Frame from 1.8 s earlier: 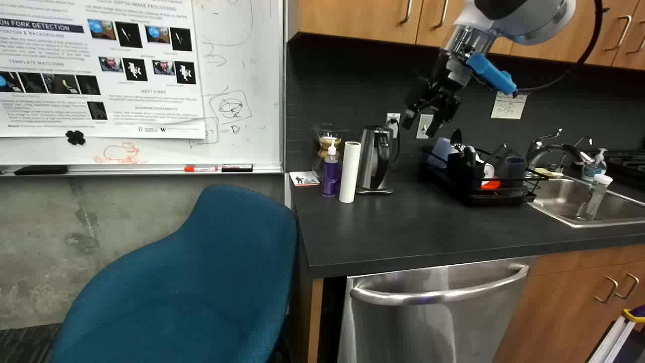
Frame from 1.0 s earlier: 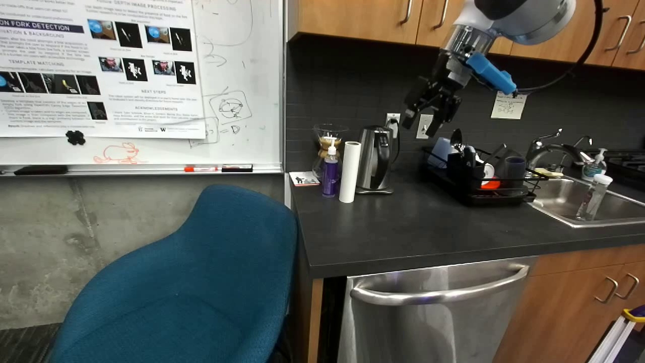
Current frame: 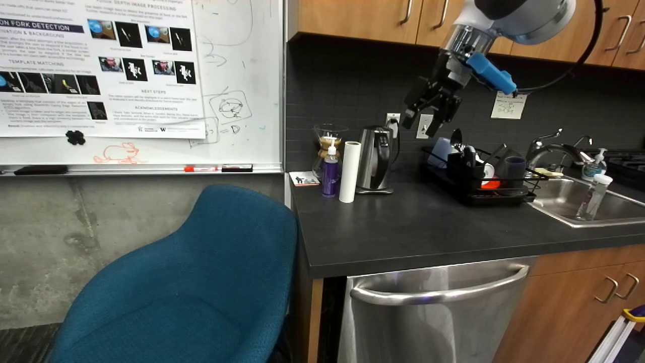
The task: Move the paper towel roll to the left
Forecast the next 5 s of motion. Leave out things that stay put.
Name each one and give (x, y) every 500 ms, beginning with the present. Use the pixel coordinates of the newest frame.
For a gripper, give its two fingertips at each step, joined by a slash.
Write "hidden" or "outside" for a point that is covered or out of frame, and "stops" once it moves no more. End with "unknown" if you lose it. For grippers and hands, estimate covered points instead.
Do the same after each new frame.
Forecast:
gripper: (427, 136)/(407, 128) (427, 136)/(407, 128) (427, 136)/(407, 128) (427, 136)/(407, 128) (428, 136)/(407, 128) (428, 136)/(407, 128) (428, 136)/(407, 128) (428, 136)/(407, 128) (428, 136)/(407, 128) (421, 140)/(400, 133) (410, 146)/(389, 145)

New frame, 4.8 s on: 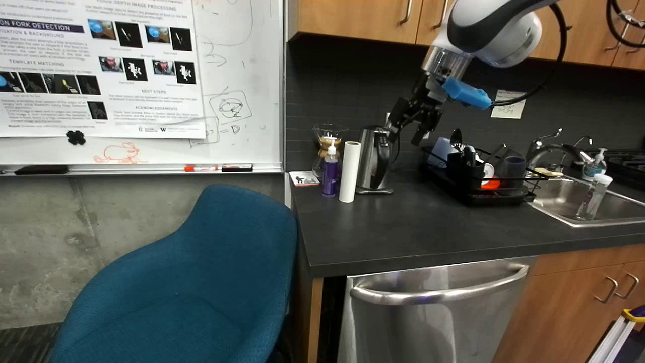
gripper: (413, 145)/(392, 142) (404, 143)/(384, 143) (394, 137)/(374, 137) (391, 134)/(371, 134) (391, 134)/(371, 134) (391, 135)/(371, 134) (388, 136)/(368, 136) (373, 138)/(359, 138) (358, 136)/(356, 136) (353, 137)/(352, 137) (352, 138)/(352, 138)

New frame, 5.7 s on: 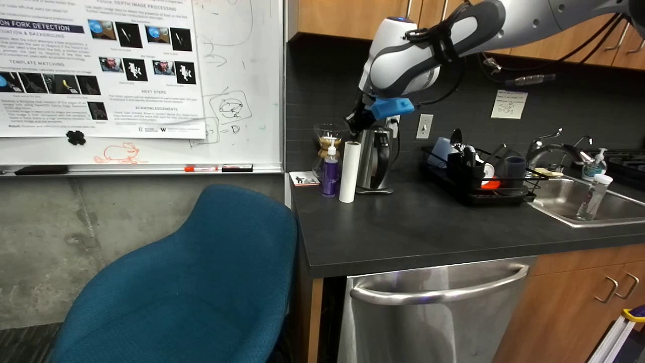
white paper towel roll: (350, 172) (350, 172) (350, 172) (350, 173) (352, 173) (358, 173) (370, 172) (390, 174) (412, 176) (431, 179) (447, 180)
gripper: (352, 141)/(352, 141) (352, 144)/(352, 144) (352, 147)/(352, 147) (354, 150)/(351, 151) (355, 151)/(350, 152) (359, 147)/(354, 149) (374, 146)/(370, 147) (393, 147)/(389, 148) (417, 150)/(413, 151) (438, 155)/(432, 156) (456, 155)/(450, 156)

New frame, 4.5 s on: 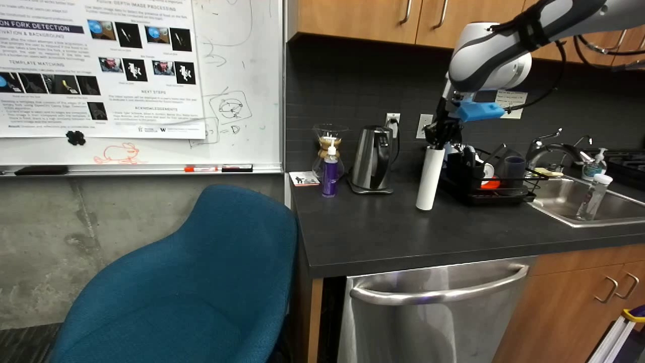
white paper towel roll: (430, 178) (446, 180) (462, 181) (477, 182) (491, 183) (502, 184) (504, 185) (504, 186) (504, 187) (516, 189) (529, 191)
gripper: (436, 155)/(431, 155) (455, 155)/(449, 156) (469, 157)/(463, 157) (487, 159)/(480, 159) (502, 160)/(495, 160) (513, 161)/(506, 160) (516, 163)/(508, 163) (516, 163)/(508, 163) (516, 163)/(508, 163) (522, 165)/(514, 164) (541, 168)/(533, 168)

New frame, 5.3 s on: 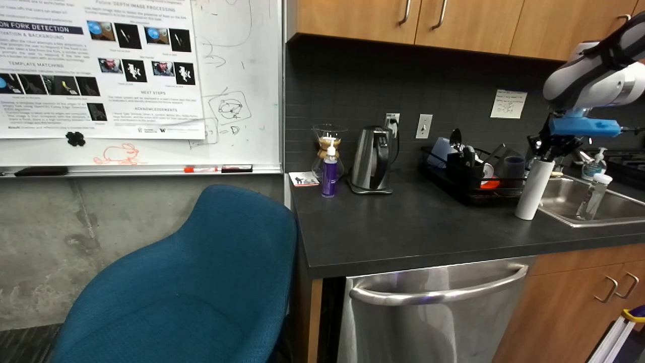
white paper towel roll: (534, 189) (538, 186) (541, 186) (543, 186) (544, 187) (546, 187) (544, 188) (539, 188) (532, 215) (547, 260) (535, 362)
gripper: (547, 167)/(538, 166) (549, 164)/(541, 164) (552, 164)/(543, 164) (553, 164)/(544, 164) (546, 164)/(546, 164) (545, 161)/(545, 160) (546, 155)/(546, 155) (550, 155)/(550, 155) (561, 154)/(550, 153) (580, 157)/(551, 154) (596, 169)/(559, 165)

